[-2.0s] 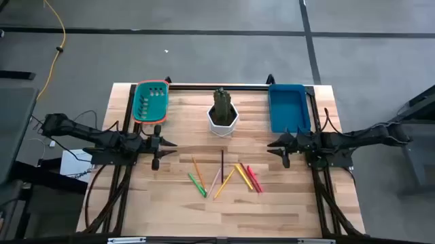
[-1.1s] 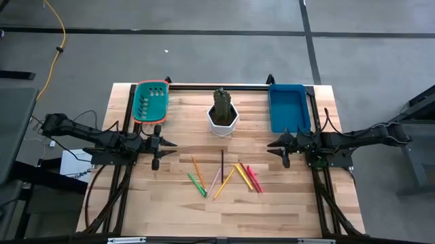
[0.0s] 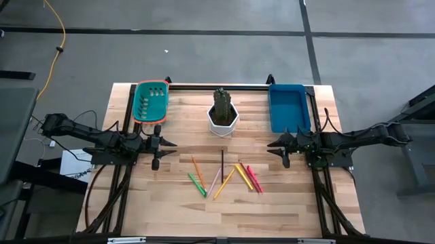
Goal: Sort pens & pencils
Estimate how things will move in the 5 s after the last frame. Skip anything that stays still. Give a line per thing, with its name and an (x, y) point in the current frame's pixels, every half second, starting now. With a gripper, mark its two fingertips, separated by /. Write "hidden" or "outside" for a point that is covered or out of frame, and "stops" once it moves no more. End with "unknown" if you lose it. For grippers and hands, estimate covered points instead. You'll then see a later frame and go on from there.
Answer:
robot's left gripper: (177, 147)/(177, 151) (177, 147)/(177, 151) (177, 147)/(177, 151) (177, 147)/(177, 151) (178, 141)/(178, 146) (168, 128)/(168, 132) (166, 127)/(165, 132) (171, 141)/(169, 146) (179, 163)/(177, 167) (172, 167)/(171, 172) (172, 171)/(171, 176)
robot's right gripper: (267, 151)/(267, 147) (267, 151)/(267, 147) (267, 151)/(267, 147) (266, 149)/(266, 146) (266, 138)/(268, 138) (271, 121)/(270, 121) (267, 120)/(267, 117) (254, 145)/(255, 141) (244, 163)/(247, 159) (246, 170)/(250, 167) (247, 185)/(251, 181)

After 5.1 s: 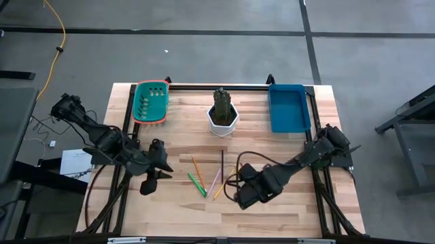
robot's right gripper: (248, 186)/(252, 182) (247, 191)/(251, 187) (262, 173)/(266, 170) (276, 156)/(279, 153) (266, 176)/(269, 175) (256, 182)/(260, 180) (252, 181)/(256, 178) stops

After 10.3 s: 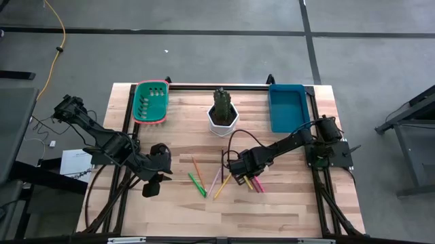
pink pen: (257, 179) (257, 178) (255, 174) (251, 166) (257, 148) (266, 132) (274, 117) (283, 108) (287, 108) (283, 108) (283, 109)
robot's left gripper: (171, 174)/(171, 179) (171, 174)/(171, 179) (171, 174)/(171, 179) (172, 174)/(171, 179) (172, 174)/(171, 179) (175, 168)/(174, 173) (177, 155)/(177, 160) (177, 149)/(177, 153) stops
robot's right gripper: (252, 174)/(253, 173) (252, 174)/(253, 173) (250, 170)/(252, 169) (245, 159)/(246, 158) (253, 139)/(255, 138) (259, 120)/(261, 120) (272, 108)/(274, 108) (282, 100)/(284, 100) (286, 101)/(288, 101) (281, 101)/(283, 101) (281, 101)/(284, 101)

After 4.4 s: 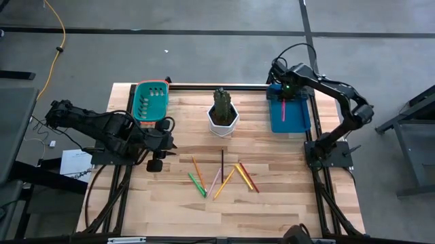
robot's left gripper: (176, 149)/(175, 154) (176, 149)/(175, 154) (176, 149)/(175, 154) (176, 151)/(175, 155) (176, 152)/(175, 156) (180, 157)/(179, 161) (180, 170)/(179, 175) (181, 180)/(180, 184) stops
robot's right gripper: (282, 102)/(284, 102) (281, 101)/(284, 101) (277, 102)/(281, 102) (268, 108)/(272, 108) (259, 133)/(263, 131) (249, 160)/(252, 158) (244, 179)/(247, 176) (243, 180)/(247, 177) (242, 179)/(245, 176) (243, 181)/(247, 178) (241, 175)/(244, 172)

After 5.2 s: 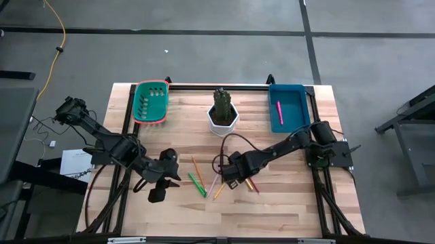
yellow pen: (244, 177) (244, 177) (244, 177) (244, 177) (244, 175) (251, 162) (260, 142) (269, 127) (276, 114) (284, 100) (279, 106)
robot's left gripper: (180, 181)/(179, 186) (180, 181)/(179, 186) (180, 181)/(179, 186) (180, 180)/(179, 185) (180, 180)/(179, 185) (180, 180)/(179, 185) (180, 180)/(179, 185) (177, 173)/(176, 178) (176, 159)/(175, 164) (174, 145)/(173, 150) (172, 143)/(172, 148)
robot's right gripper: (241, 175)/(244, 172) (241, 177)/(245, 174) (242, 179)/(245, 176) (242, 178)/(243, 177) (242, 177)/(243, 177) (248, 163)/(248, 163) (258, 141)/(258, 141) (268, 115)/(269, 115) (279, 101)/(280, 101) (285, 98)/(285, 98) (281, 101)/(284, 101)

